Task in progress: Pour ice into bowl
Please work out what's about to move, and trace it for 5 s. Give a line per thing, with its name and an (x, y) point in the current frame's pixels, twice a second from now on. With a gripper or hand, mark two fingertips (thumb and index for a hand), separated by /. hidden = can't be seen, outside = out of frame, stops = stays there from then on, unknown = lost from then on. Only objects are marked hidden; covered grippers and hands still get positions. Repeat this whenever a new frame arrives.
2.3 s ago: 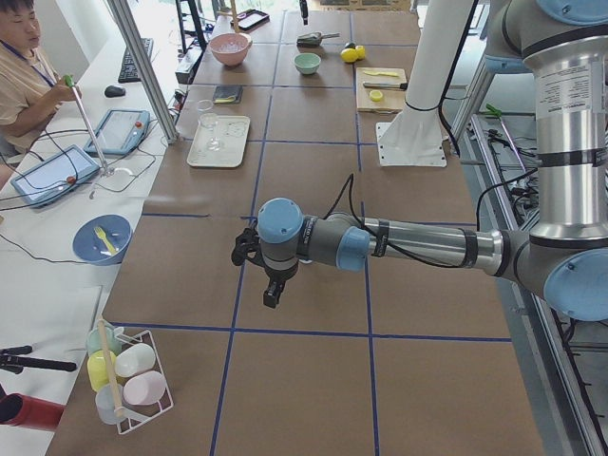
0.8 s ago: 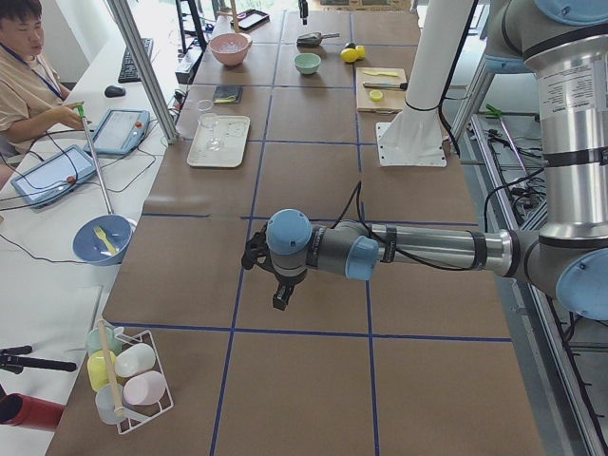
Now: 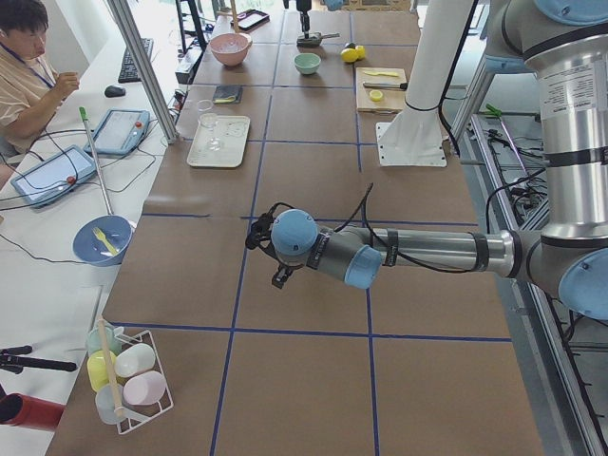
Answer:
green bowl: (307, 64) (307, 64) (307, 64) (306, 80) (304, 103) (305, 126) (307, 148) (307, 153) stops
hand on the left: (73, 76)/(78, 81) (82, 83)/(86, 89) (91, 90)/(95, 97) (88, 86)/(93, 93) (82, 79)/(88, 86) (95, 80)/(103, 87) (107, 81)/(118, 89) (111, 83)/(124, 90) stops
hand on the right: outside outside outside outside (58, 78)/(65, 84) (69, 80)/(77, 85) (80, 82)/(89, 86) stops
robot's left gripper: (284, 278)/(301, 249) (285, 275)/(302, 247) (285, 274)/(302, 246) (286, 274)/(303, 246) (286, 274)/(303, 246) (288, 268)/(308, 242) (290, 263)/(310, 237) (285, 256)/(300, 229) (296, 255)/(305, 227) (306, 259)/(311, 232) (318, 259)/(322, 233)
robot's right gripper: (308, 38)/(306, 32) (307, 57)/(306, 49) (307, 62)/(307, 59) (306, 66)/(306, 65) (309, 102)/(309, 102) (310, 138)/(310, 138) (312, 146)/(314, 145) (296, 126)/(306, 124) (282, 91)/(294, 91) stops

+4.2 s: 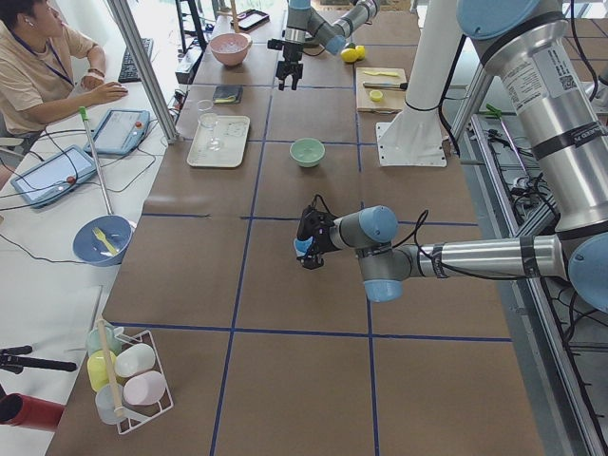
light blue cup: (306, 248) (306, 248) (306, 248) (306, 248) (306, 248) (306, 248) (304, 249) (302, 249) (300, 247) (297, 245) (301, 209)
robot's left gripper: (300, 258)/(307, 230) (313, 259)/(317, 233) (323, 259)/(326, 234) (325, 257)/(328, 235) (322, 259)/(326, 237) (315, 264)/(318, 241) (309, 264)/(311, 242) (302, 265)/(304, 243) (294, 261)/(295, 239) (289, 257)/(290, 242) (287, 213)/(291, 201)

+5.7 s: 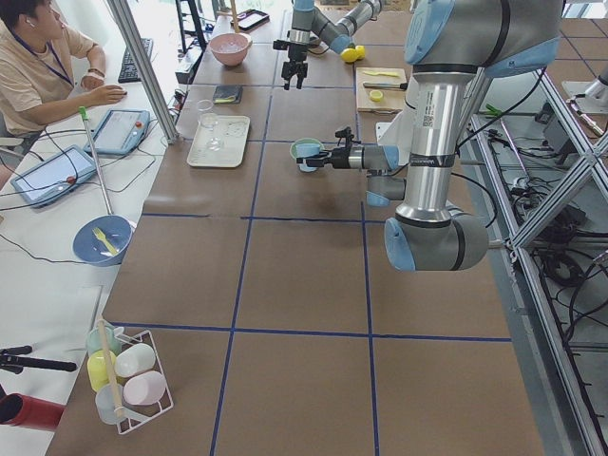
light blue cup: (308, 157) (310, 151) (308, 151) (305, 152) (304, 152) (304, 158) (305, 169) (306, 181) (305, 209) (304, 240) (302, 248)
robot's left gripper: (297, 161)/(303, 157) (302, 150)/(309, 156) (299, 144)/(306, 156) (295, 148)/(302, 162) (295, 145)/(301, 160) (294, 148)/(302, 161) (296, 161)/(304, 164) (300, 191)/(303, 184) (302, 224)/(301, 212) (297, 260)/(296, 244) (292, 261)/(292, 245)

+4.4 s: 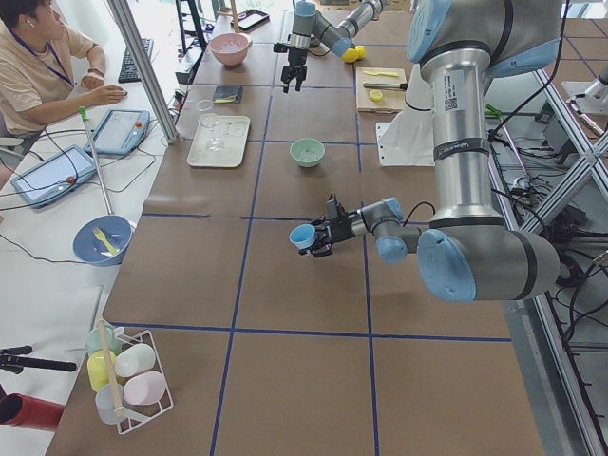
light blue cup: (304, 238) (302, 246) (300, 254) (300, 258) (301, 258) (303, 258) (306, 260) stops
robot's left gripper: (299, 253)/(298, 238) (293, 263)/(293, 247) (292, 267)/(292, 250) (293, 272)/(293, 255) (294, 271)/(294, 254) (297, 272)/(297, 252) (305, 277)/(306, 254) (312, 279)/(317, 257) (320, 278)/(329, 257) (335, 278)/(349, 260) (336, 295)/(354, 280)

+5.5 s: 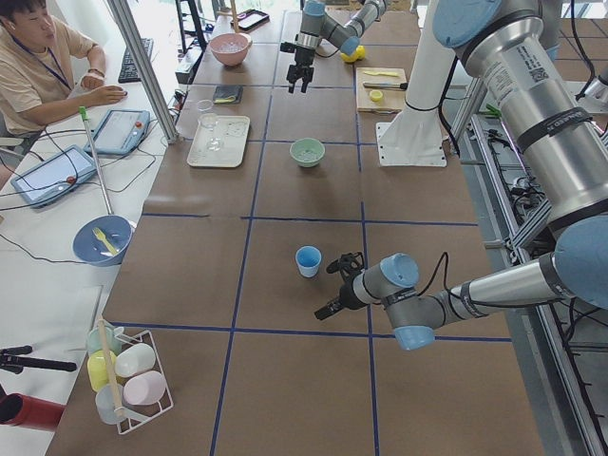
green bowl: (307, 153) (307, 153) (307, 153) (307, 153) (307, 148) (306, 133) (305, 118) (307, 100) (311, 79) (313, 67) (313, 65)
robot's left gripper: (319, 314)/(339, 301) (272, 314)/(294, 298) (258, 310)/(270, 280) (272, 300)/(272, 267) (277, 300)/(278, 267) stops
robot's right gripper: (293, 93)/(304, 93) (294, 96)/(306, 95) (301, 103)/(311, 102) (309, 122)/(319, 118) (309, 144)/(318, 137) (316, 149)/(318, 146) (311, 129)/(312, 128) (312, 90)/(313, 90) (314, 70)/(314, 70) (315, 63)/(315, 63) (315, 63)/(315, 60)

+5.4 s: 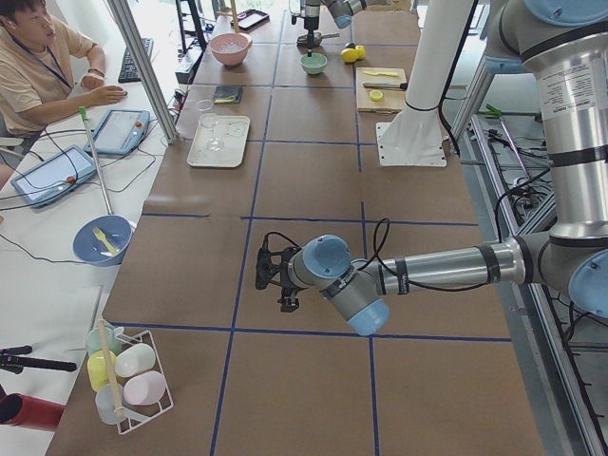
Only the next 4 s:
hand on the left: (113, 86)/(127, 92) (113, 86)/(127, 92) (113, 86)/(127, 92) (113, 86)/(127, 92) (113, 86)/(127, 92) (113, 86)/(127, 92) (110, 85)/(123, 92) (106, 84)/(117, 91) (102, 82)/(111, 89)
robot's left gripper: (281, 300)/(283, 267) (281, 301)/(283, 268) (274, 310)/(282, 279) (260, 325)/(272, 295) (269, 329)/(279, 296) (287, 343)/(294, 309) (283, 328)/(291, 295) (277, 317)/(287, 284) (275, 316)/(286, 283)
robot's right gripper: (311, 56)/(311, 52) (302, 33)/(304, 31) (301, 23)/(302, 18) (304, 13)/(303, 6) stops

